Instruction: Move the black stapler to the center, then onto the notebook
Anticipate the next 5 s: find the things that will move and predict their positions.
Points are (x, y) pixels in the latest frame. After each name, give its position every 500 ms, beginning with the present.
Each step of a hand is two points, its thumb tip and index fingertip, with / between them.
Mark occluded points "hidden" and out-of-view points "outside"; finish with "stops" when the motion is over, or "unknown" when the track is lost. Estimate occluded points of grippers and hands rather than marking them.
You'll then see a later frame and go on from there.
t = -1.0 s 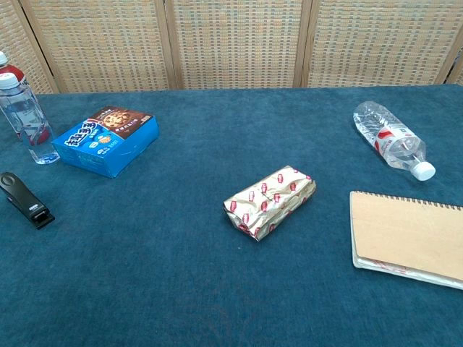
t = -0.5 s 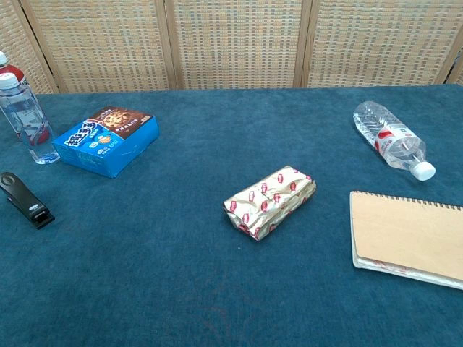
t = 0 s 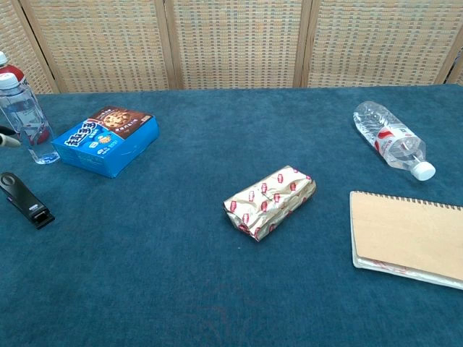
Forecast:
black stapler: (26, 200) (25, 200) (35, 191) (98, 168) (192, 181) (203, 176) (222, 176) (229, 176) stops
left robot hand: (0, 188)/(19, 144) (14, 208)/(28, 181) (33, 205)/(41, 186) (102, 184)/(111, 163) (195, 195)/(200, 175) (206, 189)/(210, 169) (225, 193)/(245, 157) (219, 173)/(265, 106) (200, 137)/(249, 60) outside outside

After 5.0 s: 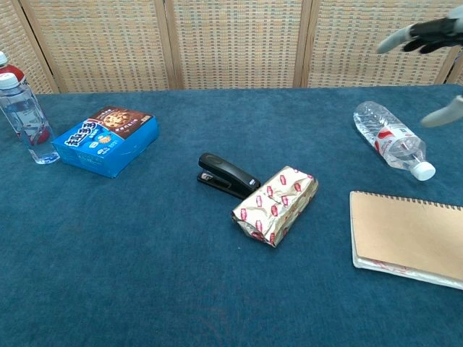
black stapler: (229, 176) (229, 176) (229, 176) (229, 176) (229, 176) (222, 170) (230, 132) (350, 149) (406, 191) (419, 226) (419, 231)
right robot hand: (423, 124)/(378, 51) (288, 145)/(260, 90) (243, 170)/(227, 120) (237, 188)/(226, 143) (234, 189)/(227, 156) (227, 183)/(223, 155) (237, 147)/(232, 117) (364, 164)/(351, 132) (424, 206)/(403, 174) (441, 236)/(417, 210) (462, 199)/(403, 165)

